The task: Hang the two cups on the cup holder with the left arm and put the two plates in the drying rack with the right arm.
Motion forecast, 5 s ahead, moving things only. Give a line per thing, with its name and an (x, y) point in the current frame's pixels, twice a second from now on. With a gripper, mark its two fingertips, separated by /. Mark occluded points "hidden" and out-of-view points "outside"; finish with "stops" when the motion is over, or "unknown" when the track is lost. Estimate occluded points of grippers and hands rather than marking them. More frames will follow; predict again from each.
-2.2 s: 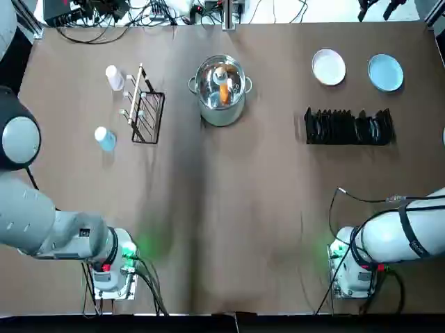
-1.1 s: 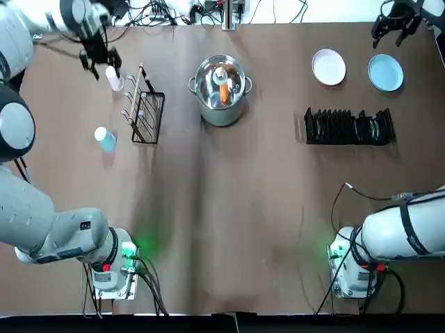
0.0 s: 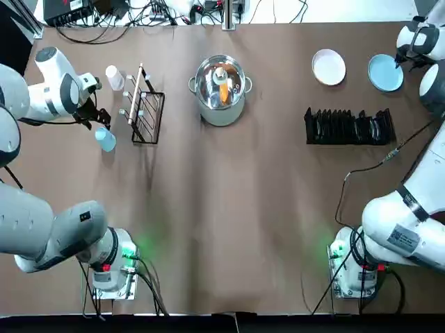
light blue cup: (105, 139) (105, 139) (106, 139) (107, 139) (103, 130) (96, 103) (108, 83) (119, 83) (123, 84) (126, 88) (129, 95)
light blue plate: (385, 73) (385, 73) (385, 72) (383, 73) (379, 71) (380, 61) (395, 77) (392, 99) (382, 109) (377, 110) (378, 117)
left gripper: (90, 130)/(109, 130) (95, 135)/(112, 134) (96, 135)/(113, 134) (97, 135)/(113, 134) (94, 125)/(108, 125) (86, 97)/(101, 96) (98, 81)/(113, 74) (109, 83)/(122, 73) (114, 86)/(127, 74) (118, 89)/(131, 77) (118, 91)/(134, 79)
right gripper: (396, 67)/(410, 71) (396, 77)/(406, 82) (396, 80)/(402, 86) (396, 82)/(398, 87) (395, 72)/(397, 73) (398, 51)/(401, 51) (409, 57)/(411, 57) (402, 76)/(405, 77) (391, 87)/(394, 88) (387, 88)/(390, 90) (382, 88)/(393, 87)

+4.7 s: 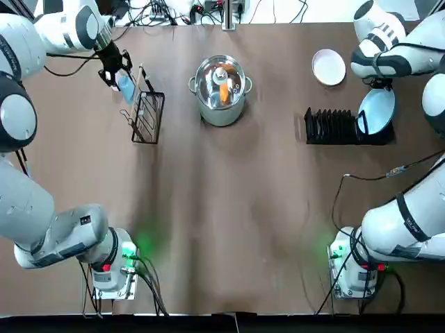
light blue cup: (127, 89) (130, 97) stops
white cup: (115, 78) (115, 78) (115, 78) (115, 78) (115, 78) (115, 77) (114, 76) (114, 76) (116, 68) (116, 60) (122, 60)
light blue plate: (376, 111) (378, 120) stops
white plate: (328, 67) (328, 67) (328, 67) (328, 67) (328, 67) (335, 66) (344, 64) (353, 61) (382, 72) (384, 93) (373, 112)
left gripper: (119, 90)/(133, 78) (118, 91)/(135, 79) (112, 79)/(130, 65) (96, 73)/(116, 66) (96, 80)/(115, 78) (100, 80)/(116, 80) (103, 78)/(118, 78) (106, 75)/(119, 75) (109, 69)/(122, 67) (108, 63)/(122, 57) (114, 64)/(128, 56)
right gripper: (386, 89)/(389, 90) (380, 88)/(395, 85) (361, 78)/(374, 74) (348, 75)/(358, 77) (339, 75)/(348, 78) (346, 69)/(352, 72) (358, 62)/(363, 64) (370, 54)/(373, 55) (400, 58)/(403, 58) (399, 73)/(402, 74) (385, 92)/(388, 94)

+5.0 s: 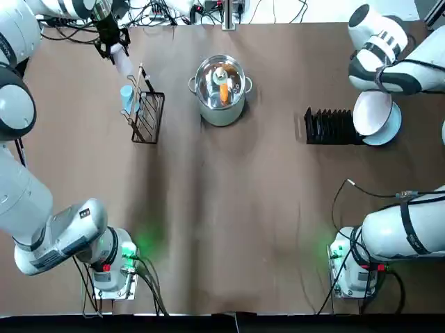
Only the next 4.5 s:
white cup: (122, 60) (125, 66) (126, 69) (129, 73) (131, 76) (131, 83) stops
white plate: (373, 112) (365, 117) stops
left gripper: (114, 64)/(128, 56) (117, 70)/(131, 62) (119, 73)/(133, 65) (122, 77)/(136, 69) (123, 79)/(137, 70) (119, 77)/(138, 67) (107, 56)/(127, 52) (98, 34)/(120, 36) (102, 22)/(123, 24) (96, 18)/(118, 18)
right gripper: (385, 92)/(388, 94) (377, 98)/(380, 99) (372, 100)/(377, 102) (367, 97)/(383, 99) (364, 85)/(381, 86) (355, 65)/(367, 62) (355, 37)/(375, 35) (357, 13)/(385, 12) (358, 13)/(386, 12) (360, 19)/(388, 18)

